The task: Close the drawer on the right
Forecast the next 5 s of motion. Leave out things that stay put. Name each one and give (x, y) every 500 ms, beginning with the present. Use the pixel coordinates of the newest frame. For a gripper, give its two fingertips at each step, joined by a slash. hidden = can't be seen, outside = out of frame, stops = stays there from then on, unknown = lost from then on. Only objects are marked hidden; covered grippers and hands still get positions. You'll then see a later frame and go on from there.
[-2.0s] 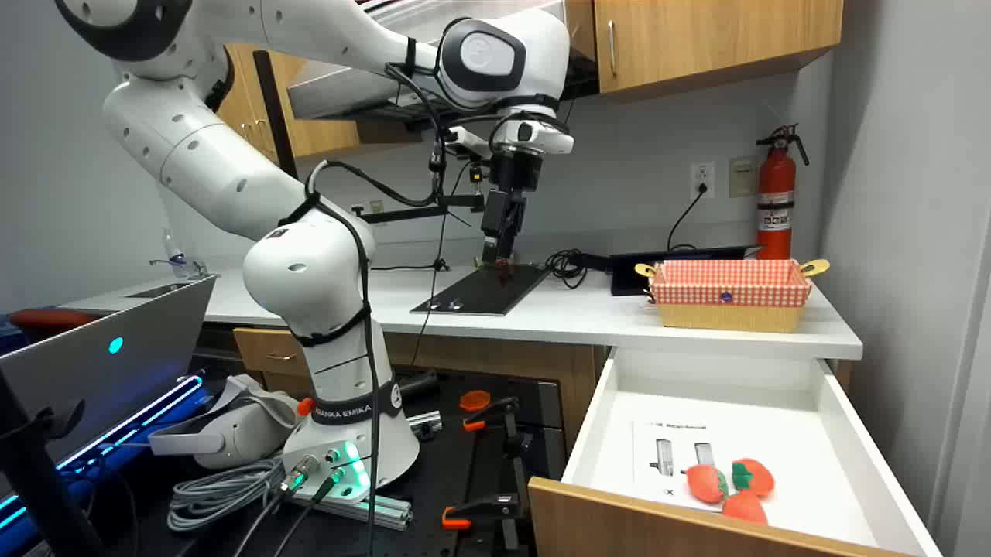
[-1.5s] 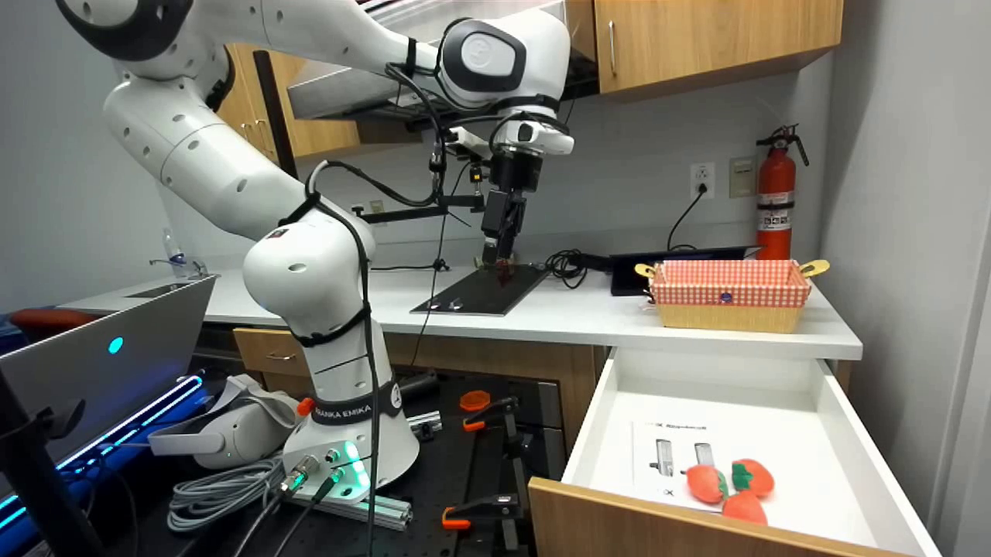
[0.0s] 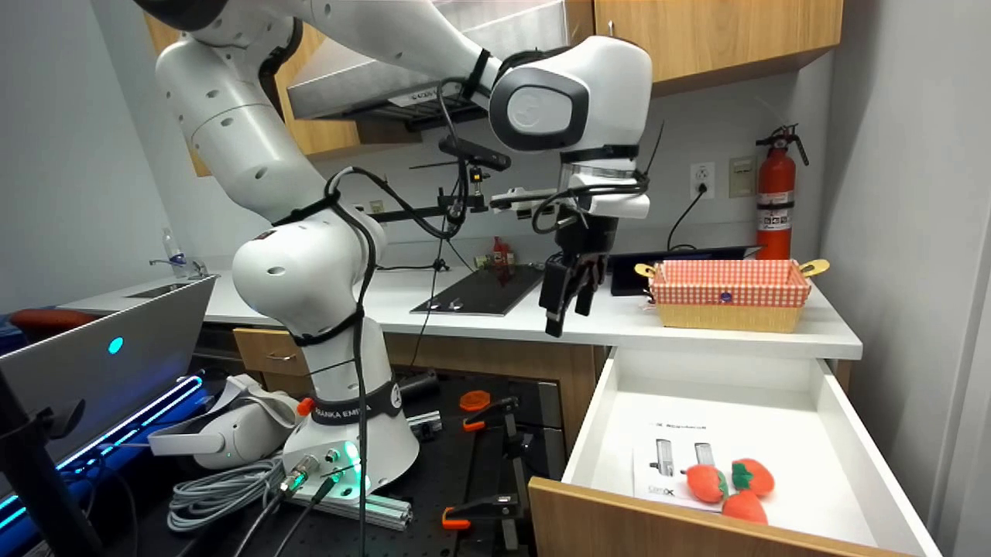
wooden drawer: (728, 470) (728, 470) (728, 470) (728, 470) (728, 470) (729, 470) (733, 462) (729, 425) (726, 407) stops
gripper: (554, 333)/(581, 314) (590, 396)/(628, 368) (646, 466)/(670, 446) (685, 519)/(686, 519) (686, 540)/(687, 539) (696, 537)/(696, 537) (702, 498)/(703, 498) (697, 413)/(697, 413) (693, 370)/(694, 370) (693, 374)/(693, 374) (668, 384)/(668, 384)

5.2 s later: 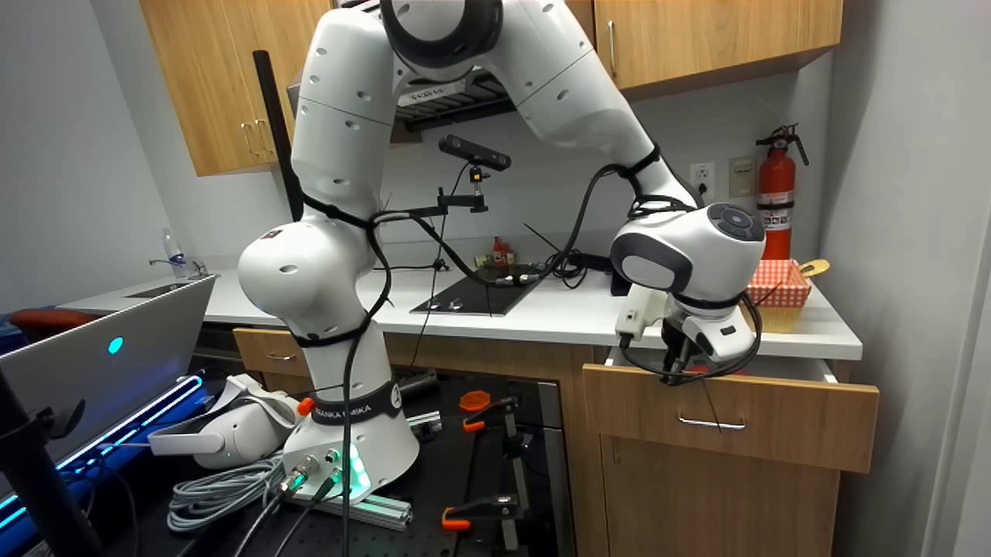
gripper: (665, 381)/(665, 381) (666, 374)/(666, 374) (666, 364)/(666, 364) (667, 360)/(667, 360) (673, 356)/(673, 356) (695, 352)/(695, 352) (694, 346)/(694, 346) (674, 333)/(674, 333) (666, 321)/(666, 320) (662, 310)/(662, 310) (660, 309)/(659, 305)

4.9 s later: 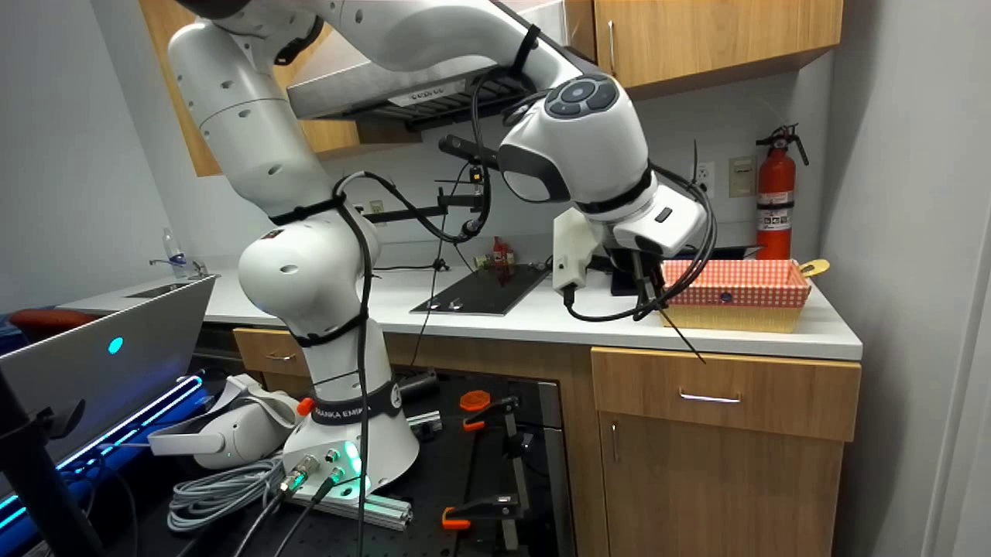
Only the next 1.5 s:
gripper: (660, 307)/(660, 307) (661, 318)/(655, 296) (662, 327)/(653, 282) (661, 328)/(652, 283)

